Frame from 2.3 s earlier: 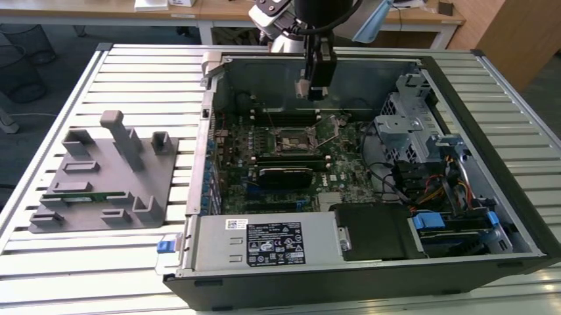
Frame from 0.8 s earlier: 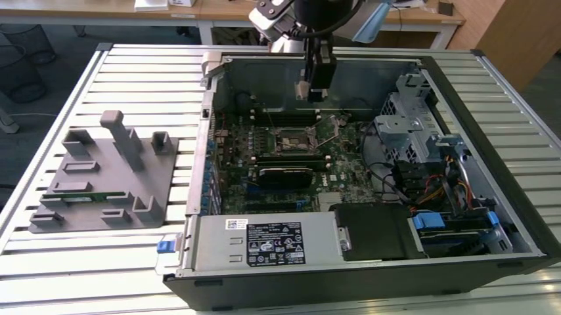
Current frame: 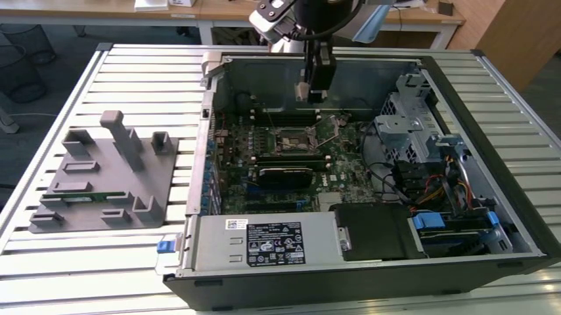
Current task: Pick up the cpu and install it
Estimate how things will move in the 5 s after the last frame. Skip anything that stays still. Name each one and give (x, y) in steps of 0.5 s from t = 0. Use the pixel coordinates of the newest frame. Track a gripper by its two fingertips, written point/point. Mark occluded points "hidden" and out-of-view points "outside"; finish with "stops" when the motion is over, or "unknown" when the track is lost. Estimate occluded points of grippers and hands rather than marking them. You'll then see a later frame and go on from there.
silver CPU chip: (311, 91) (311, 92) (311, 93) (311, 93) (311, 94) (310, 97) (309, 100) (307, 103) (306, 105) stops
gripper: (312, 108)/(309, 91) (312, 109)/(309, 92) (312, 109)/(309, 92) (312, 110)/(309, 93) (312, 110)/(309, 93) (312, 111)/(309, 94) (311, 114)/(308, 97) (309, 117)/(306, 101) (308, 121)/(304, 104) stops

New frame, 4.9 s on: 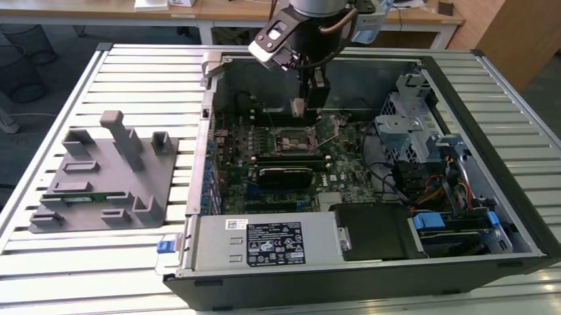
silver CPU chip: (306, 108) (306, 109) (306, 109) (306, 111) (305, 112) (305, 114) (304, 117) stops
gripper: (308, 122)/(304, 106) (308, 123)/(304, 107) (307, 124)/(304, 108) (307, 125)/(303, 109) (307, 126)/(303, 110) (306, 130)/(303, 113) (306, 132)/(302, 115) stops

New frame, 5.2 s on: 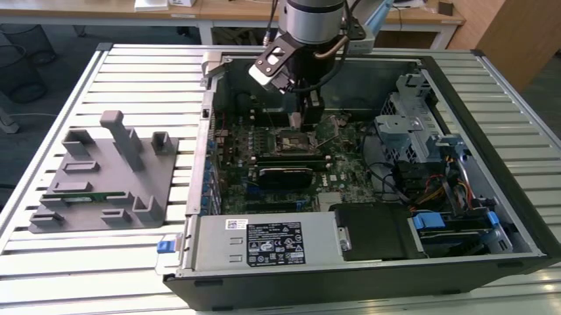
silver CPU chip: (303, 120) (303, 121) (303, 122) (302, 123) (302, 123) (302, 126) (300, 128) (300, 129) (298, 130) stops
gripper: (305, 135)/(301, 119) (305, 136)/(301, 120) (304, 137)/(301, 120) (304, 137)/(301, 121) (304, 138)/(301, 122) (303, 141)/(300, 125) (303, 143)/(299, 127) (301, 144)/(298, 128) (299, 145)/(296, 129) stops

